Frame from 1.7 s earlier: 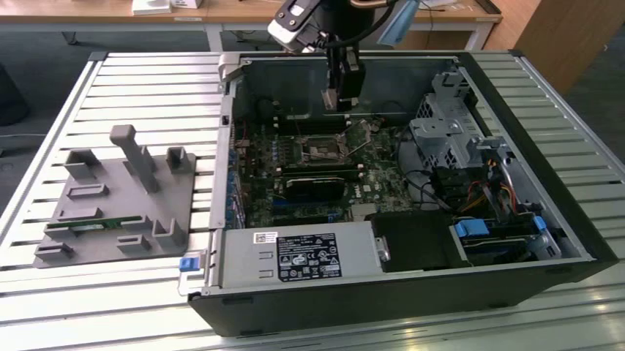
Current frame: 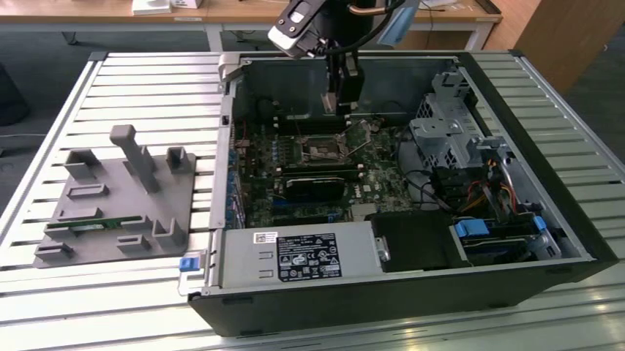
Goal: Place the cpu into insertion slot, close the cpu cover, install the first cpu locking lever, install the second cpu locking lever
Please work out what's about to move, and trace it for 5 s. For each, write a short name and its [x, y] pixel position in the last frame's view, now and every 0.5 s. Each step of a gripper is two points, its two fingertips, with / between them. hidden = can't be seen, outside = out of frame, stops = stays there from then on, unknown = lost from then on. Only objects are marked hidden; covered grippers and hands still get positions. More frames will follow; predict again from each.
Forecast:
silver square CPU: [337, 102] [337, 103] [337, 104] [336, 106] [336, 108] [335, 110] [335, 111] [334, 113] stops
gripper: [342, 120]/[336, 101] [342, 121]/[336, 102] [342, 121]/[336, 103] [342, 122]/[336, 104] [342, 123]/[336, 105] [341, 126]/[335, 107] [341, 128]/[335, 110] [340, 130]/[335, 111] [340, 132]/[334, 113] stops

